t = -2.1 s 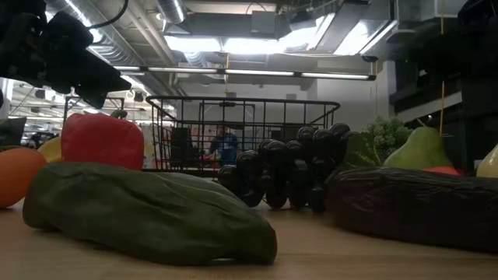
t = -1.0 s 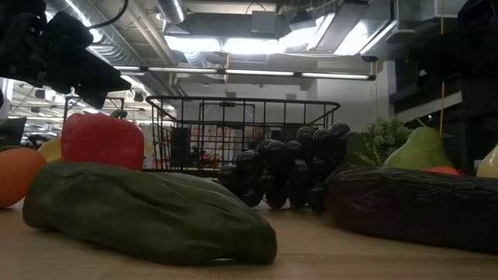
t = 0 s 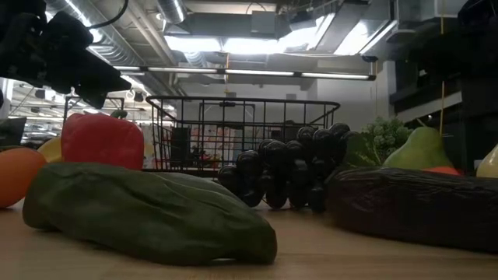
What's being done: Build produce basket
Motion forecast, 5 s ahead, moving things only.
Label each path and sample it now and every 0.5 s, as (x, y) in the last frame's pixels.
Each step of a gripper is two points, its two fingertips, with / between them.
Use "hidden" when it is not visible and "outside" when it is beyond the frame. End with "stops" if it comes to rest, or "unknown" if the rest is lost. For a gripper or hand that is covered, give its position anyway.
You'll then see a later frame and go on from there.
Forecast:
robot's left gripper: (128, 84)/(118, 75) (128, 84)/(118, 75) (129, 80)/(119, 71) (130, 74)/(121, 64) (128, 85)/(118, 77) stops
robot's right gripper: (423, 54)/(409, 60) (423, 54)/(409, 60) (423, 54)/(409, 60) (423, 54)/(409, 60) (423, 53)/(409, 60) (423, 53)/(409, 60) (416, 56)/(404, 63) (429, 7)/(416, 18) (427, 49)/(419, 59) (428, 120)/(424, 126) (417, 132)/(413, 137)

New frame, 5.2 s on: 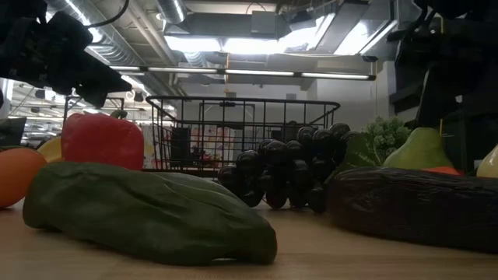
green pear: (420, 164) (420, 164) (415, 155) (407, 139) (375, 67) (309, 0) (280, 6) (267, 24) stops
robot's left gripper: (128, 86)/(119, 78) (128, 86)/(119, 78) (128, 86)/(119, 79) (128, 86)/(119, 79) (128, 86)/(119, 79) (128, 86)/(119, 79) (132, 17)/(124, 3) outside (212, 36)/(214, 30) (225, 64)/(229, 60) (240, 68)/(244, 62)
robot's right gripper: (416, 135)/(412, 139) (412, 136)/(412, 136) (405, 130)/(405, 130) (397, 111)/(397, 111) (380, 27)/(380, 27) outside outside (289, 2)/(289, 2) stops

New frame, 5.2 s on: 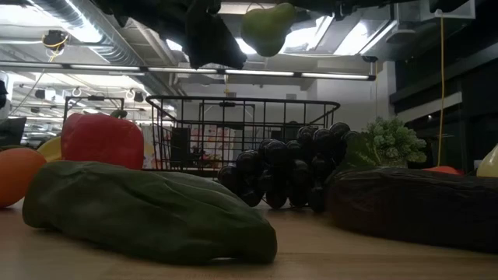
green pear: (268, 28) (268, 28) (267, 26) (267, 26) (267, 26) (263, 9) (268, 10) (272, 15) (272, 16) (272, 16) hidden
robot's left gripper: (242, 63)/(246, 58) (247, 55)/(249, 49) (250, 60)/(252, 54) (249, 60)/(251, 55) (250, 58)/(250, 58) (250, 58)/(250, 58) (250, 59)/(250, 59) (251, 56)/(252, 53) (252, 53)/(254, 47) stops
robot's right gripper: (289, 3)/(289, 3) (289, 3)/(289, 3) (289, 1)/(289, 1) (289, 1)/(289, 1) (289, 0)/(289, 0) outside outside outside stops

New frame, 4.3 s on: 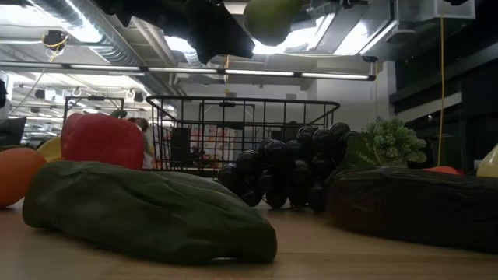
green pear: (272, 16) hidden hidden hidden hidden (270, 11) (270, 11) (267, 7) (266, 5) (267, 2) hidden
robot's left gripper: (253, 52)/(254, 47) (253, 49)/(253, 49) (252, 51)/(252, 51) (251, 52)/(251, 52) (251, 51)/(253, 48) (258, 36)/(257, 24) (257, 38)/(259, 28) (256, 41)/(258, 33) (257, 40)/(258, 32) (259, 33)/(259, 32) (260, 26)/(260, 26)

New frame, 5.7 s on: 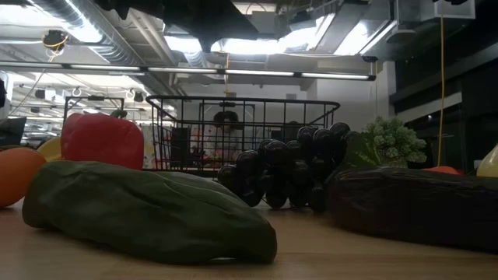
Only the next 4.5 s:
robot's left gripper: (258, 33)/(258, 33) (259, 30)/(260, 23) (261, 24)/(262, 15) (264, 9)/outside (264, 10)/(263, 1) (264, 7)/outside (272, 7)/outside (272, 8)/(272, 2) stops

